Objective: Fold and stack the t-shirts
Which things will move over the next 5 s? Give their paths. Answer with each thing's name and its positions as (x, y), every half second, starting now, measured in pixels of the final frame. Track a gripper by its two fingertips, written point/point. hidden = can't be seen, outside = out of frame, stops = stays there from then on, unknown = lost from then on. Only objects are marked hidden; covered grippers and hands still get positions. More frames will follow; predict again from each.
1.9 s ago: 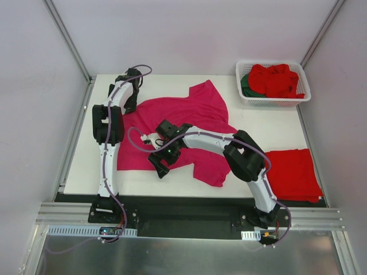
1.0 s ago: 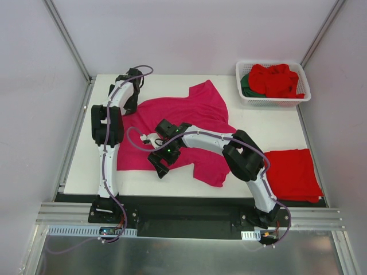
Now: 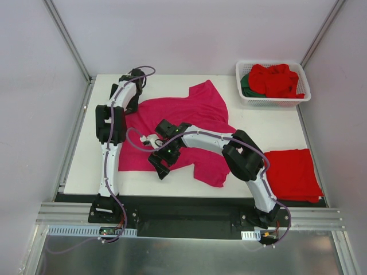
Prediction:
pink t-shirt: (179, 135) (180, 137) (180, 139) (180, 142) (181, 145) stops
left gripper: (111, 100)/(131, 113) (109, 99)/(131, 110) (108, 99)/(130, 107) (107, 99)/(130, 105) (107, 98)/(131, 104) (119, 87)/(143, 95) (130, 91)/(156, 101) (133, 106)/(156, 115) (132, 128)/(154, 136) (137, 153)/(161, 161) (139, 163)/(165, 170)
right gripper: (162, 179)/(176, 161) (163, 182)/(176, 164) (164, 185)/(177, 167) (166, 189)/(179, 170) (171, 194)/(183, 173) (177, 177)/(191, 159) (180, 166)/(195, 151) (194, 151)/(212, 140) (203, 131)/(224, 124) (200, 112)/(221, 106) (200, 114)/(221, 109)

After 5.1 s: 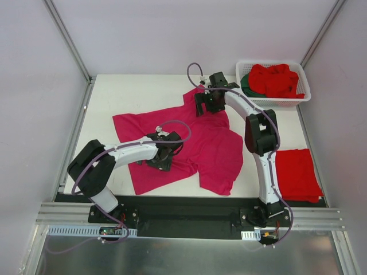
left gripper: (139, 164)/(166, 171) (137, 168)/(165, 174) (139, 169)/(166, 176) (142, 170)/(168, 178) (144, 171)/(170, 179) (143, 172)/(169, 180) (142, 172)/(169, 181) (135, 161)/(162, 160) (129, 141)/(155, 131) (133, 137)/(155, 132) (128, 135)/(150, 131)

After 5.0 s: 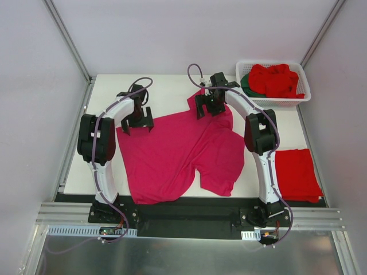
pink t-shirt: (184, 151) (184, 151) (183, 149) (182, 143) (179, 139) (171, 135) stops
left gripper: (128, 135)/(150, 131) (127, 138)/(148, 134) (127, 134)/(148, 130) (129, 121)/(149, 117) (126, 113)/(145, 108) (115, 110)/(133, 103) (116, 105)/(136, 97) (116, 71)/(146, 63) (113, 92)/(142, 86) (114, 97)/(143, 92) (116, 100)/(145, 95)
right gripper: (200, 119)/(222, 112) (200, 118)/(222, 112) (200, 119)/(222, 112) (199, 121)/(222, 114) (193, 123)/(218, 116) (190, 126)/(215, 116) (192, 142)/(214, 131) (205, 155)/(225, 144) (205, 158)/(224, 149) (202, 159)/(222, 150) (198, 160)/(220, 150)

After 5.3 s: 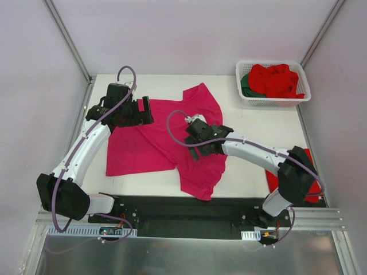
pink t-shirt: (170, 139) (171, 139) (172, 139) (174, 140) (174, 140) (174, 140) (174, 140) (175, 140) (176, 139) (178, 138) (179, 137)
left gripper: (117, 101)/(146, 97) (117, 105)/(146, 101) (119, 106)/(147, 103) (120, 107)/(149, 104) (122, 107)/(150, 104) (122, 109)/(150, 106) (122, 109)/(150, 107) (122, 109)/(150, 107) (122, 109)/(150, 107) (122, 109)/(150, 107) (123, 116)/(150, 114)
right gripper: (196, 160)/(219, 151) (208, 143)/(225, 137) (221, 149)/(237, 145) (227, 148)/(247, 147) (218, 123)/(239, 125) (220, 121)/(237, 121) (223, 123)/(235, 122) (224, 127)/(235, 126) (220, 134)/(235, 132) (216, 140)/(236, 138) (213, 147)/(236, 144)

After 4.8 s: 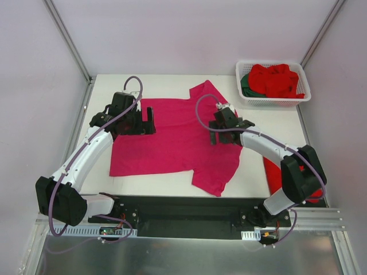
pink t-shirt: (179, 137) (179, 137) (179, 137) (179, 137) (180, 138) (181, 141) (183, 143) (184, 145) stops
left gripper: (122, 109)/(150, 107) (125, 129)/(151, 127) (129, 149)/(152, 148) (131, 161)/(153, 159) (133, 162)/(154, 160) (134, 160)/(155, 159) (134, 159)/(155, 157) stops
right gripper: (213, 144)/(236, 142) (211, 154)/(235, 149) (209, 164)/(233, 157) (210, 170)/(233, 162) (211, 173)/(235, 164) (209, 178)/(232, 167) (205, 153)/(228, 145) (200, 128)/(223, 122) (200, 112)/(222, 109) (203, 108)/(225, 107) (207, 103)/(228, 105)

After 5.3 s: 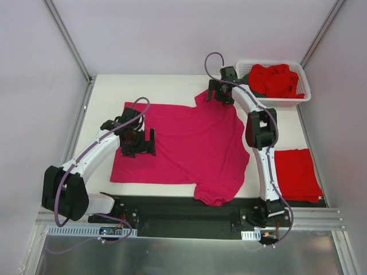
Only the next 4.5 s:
left gripper: (132, 158)/(155, 156) (132, 156)/(155, 155) (132, 156)/(155, 154) (131, 160)/(154, 158) (131, 160)/(154, 158) (131, 160)/(154, 158) (131, 160)/(154, 158) (133, 153)/(156, 151) (135, 138)/(157, 135) (130, 133)/(151, 128)
right gripper: (209, 100)/(229, 104) (203, 101)/(223, 102) (190, 104)/(209, 99) (191, 105)/(205, 102) (198, 104)/(205, 103) (197, 102)/(207, 100) (199, 104)/(209, 101) (201, 111)/(215, 106) (208, 124)/(226, 117) (214, 142)/(232, 134)

